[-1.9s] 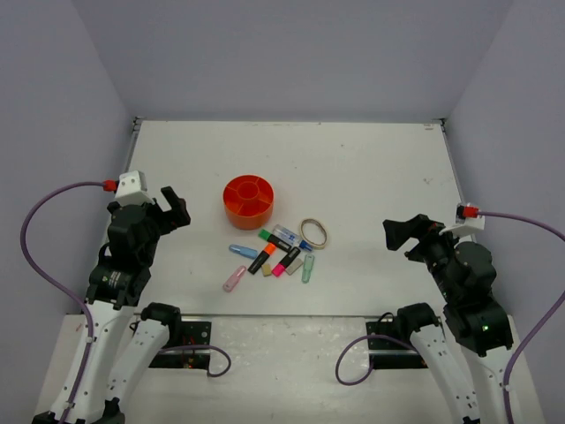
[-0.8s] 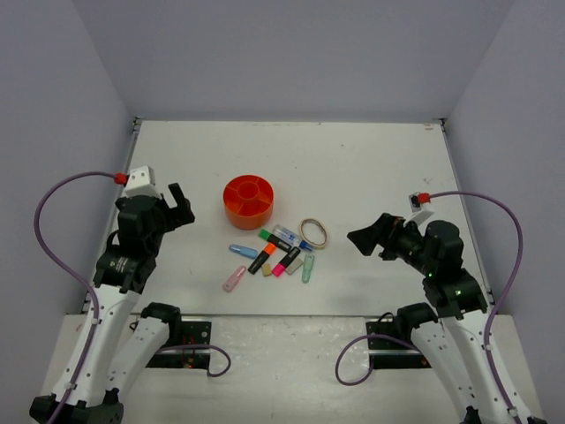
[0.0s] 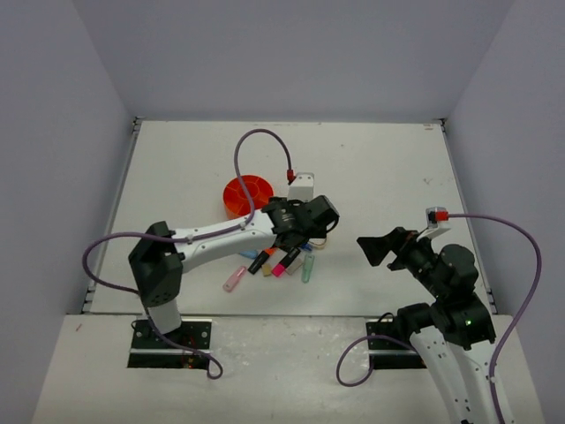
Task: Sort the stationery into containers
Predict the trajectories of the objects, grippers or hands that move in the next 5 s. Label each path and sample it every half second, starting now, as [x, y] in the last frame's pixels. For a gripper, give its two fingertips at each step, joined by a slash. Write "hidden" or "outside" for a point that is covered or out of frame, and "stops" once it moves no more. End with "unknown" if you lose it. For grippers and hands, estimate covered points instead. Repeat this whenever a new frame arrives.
clear bottle with blue cap: [291, 238] [291, 238] [291, 238] [292, 240] [289, 243] [294, 239] [305, 231] hidden hidden hidden [296, 208]
pink-capped black highlighter: [286, 261] [286, 261] [286, 261] [285, 263] [281, 269] stops
robot's left gripper: [281, 224]/[313, 225] [279, 233]/[303, 226] [271, 234]/[287, 228] [276, 235]/[290, 229] [279, 236]/[287, 233] [284, 227]/[293, 223] [300, 215]/[309, 210] [298, 214]/[307, 209] [290, 214]/[299, 209] [287, 214]/[297, 209] [255, 221]/[284, 209]
robot's right gripper: [359, 237]/[382, 236] [358, 238]/[381, 238] [357, 238]/[380, 238] [357, 238]/[380, 238] [357, 238]/[380, 238] [346, 246]/[364, 242] [324, 257]/[333, 252] [305, 238]/[309, 237] [296, 236]/[303, 234] [290, 239]/[294, 238] [303, 227]/[308, 225]

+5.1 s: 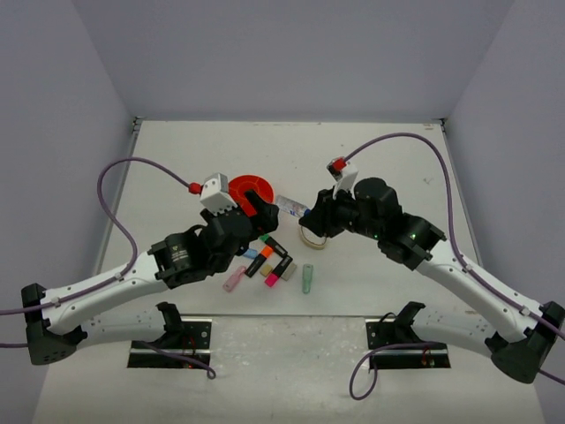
clear bottle with blue cap: [296, 208] [284, 201] [263, 202] [245, 196] [239, 200] [237, 203] [232, 213] stops
robot's left gripper: [245, 218]/[275, 207] [190, 215]/[223, 210] [158, 235]/[192, 226] [157, 236]/[190, 227] [156, 236]/[189, 227] [154, 237]/[187, 227] [154, 237]/[187, 227] [156, 237]/[188, 227] [159, 236]/[193, 227] [158, 237]/[192, 227] [164, 236]/[198, 228]
robot's right gripper: [301, 220]/[306, 217] [289, 210]/[295, 207] [267, 210]/[273, 206] [249, 204]/[254, 200] [244, 208]/[250, 204] [242, 212]/[251, 206] [242, 209]/[260, 197] [282, 235]/[299, 224] [277, 247]/[290, 238] [273, 250]/[283, 243] [286, 246]/[291, 243]

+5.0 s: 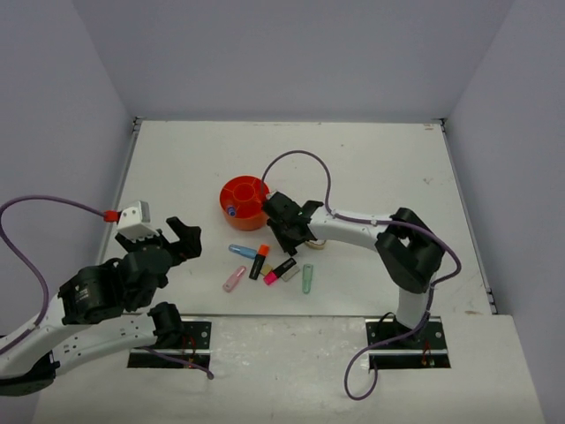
green-capped black highlighter: hidden hidden [276, 234] [277, 233] hidden hidden hidden [249, 193] stops
robot's left gripper: [164, 236]/[198, 228] [248, 215]/[278, 214] [269, 211]/[273, 211] [272, 211]/[273, 211] [238, 173]/[240, 172] [233, 154]/[234, 154] [236, 174]/[244, 173] [213, 173]/[245, 165] [193, 200]/[225, 195] [174, 219]/[207, 215] [175, 221]/[208, 218]
robot's right gripper: [286, 246]/[291, 243] [279, 233]/[285, 229] [274, 240]/[279, 235] [275, 238]/[280, 233] [287, 241]/[315, 228] [296, 253]/[324, 243] [295, 256]/[322, 245] [282, 266]/[310, 260] [272, 259]/[297, 259] [256, 256]/[272, 256] [254, 264]/[267, 263]

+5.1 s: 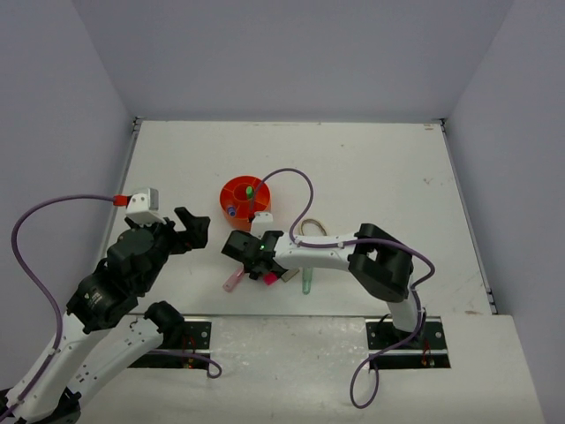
orange-capped black highlighter: [259, 262] [259, 262] [259, 262] [262, 265] [267, 262] [275, 244] [277, 241] hidden hidden hidden hidden
robot's left gripper: [175, 221]/[207, 218] [175, 221]/[207, 218] [173, 221]/[206, 218] [173, 221]/[205, 218] [178, 222]/[211, 218] [218, 214]/[245, 212] [269, 221]/[281, 221] [281, 220]/[283, 220] [237, 169]/[241, 168] [230, 155]/[233, 155] [232, 169]/[236, 168]
robot's right gripper: [255, 263]/[267, 262] [254, 259]/[267, 258] [255, 259]/[268, 258] [259, 259]/[268, 259] [266, 260]/[274, 260] [272, 246]/[280, 244] [271, 237]/[279, 233] [277, 237]/[286, 233] [296, 238]/[329, 233] [310, 244]/[341, 240] [318, 245]/[348, 241]

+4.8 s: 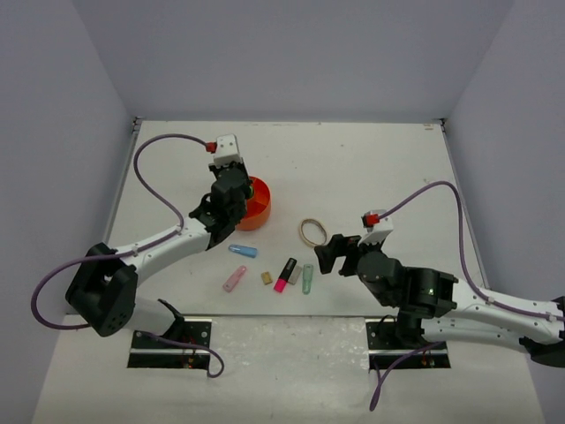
pink-capped black highlighter: [285, 275] [285, 275] [285, 275] [285, 275] hidden hidden hidden hidden [268, 192] [281, 232] [283, 242]
robot's left gripper: [232, 158]/[235, 158] [226, 172]/[243, 169] [221, 174]/[250, 169] [274, 253]/[288, 259] [277, 280]/[290, 287] [274, 284]/[285, 290] [275, 283]/[281, 287] [249, 223]/[256, 224] [258, 208]/[264, 210] [267, 249]/[272, 252] [267, 259]/[271, 262]
robot's right gripper: [316, 246]/[347, 242] [316, 246]/[347, 242] [306, 251]/[337, 248] [327, 240]/[358, 243] [327, 244]/[359, 246] [326, 245]/[358, 246] [326, 246]/[358, 246] [329, 243]/[360, 244] [316, 247]/[345, 236] [301, 247]/[316, 210] [286, 255]/[286, 221]

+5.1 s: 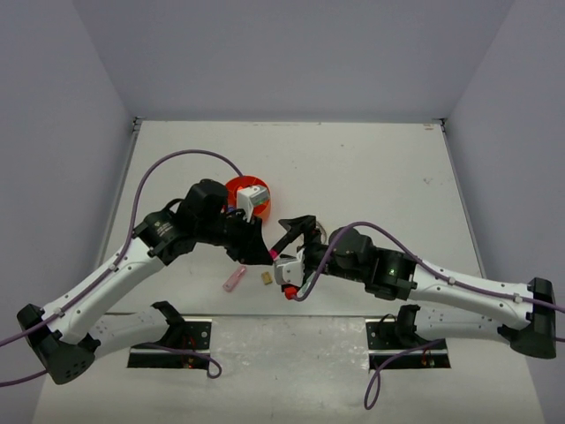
pink-capped black highlighter: [283, 243] [281, 239] [275, 230] [248, 198] [240, 175] [237, 171] [239, 171] [243, 167] [243, 166] [244, 177] [244, 189]
robot's left gripper: [268, 258]/[272, 261] [268, 251]/[272, 254] [193, 197]/[230, 197] [158, 219]/[194, 214] [165, 218]/[200, 216] stops
robot's right gripper: [280, 255]/[279, 222] [272, 247]/[271, 242] [266, 227]/[267, 221] [232, 195]/[235, 191] [227, 165]/[230, 161] [223, 169]/[226, 166] [226, 167]/[229, 164] [231, 161]/[235, 159] stops

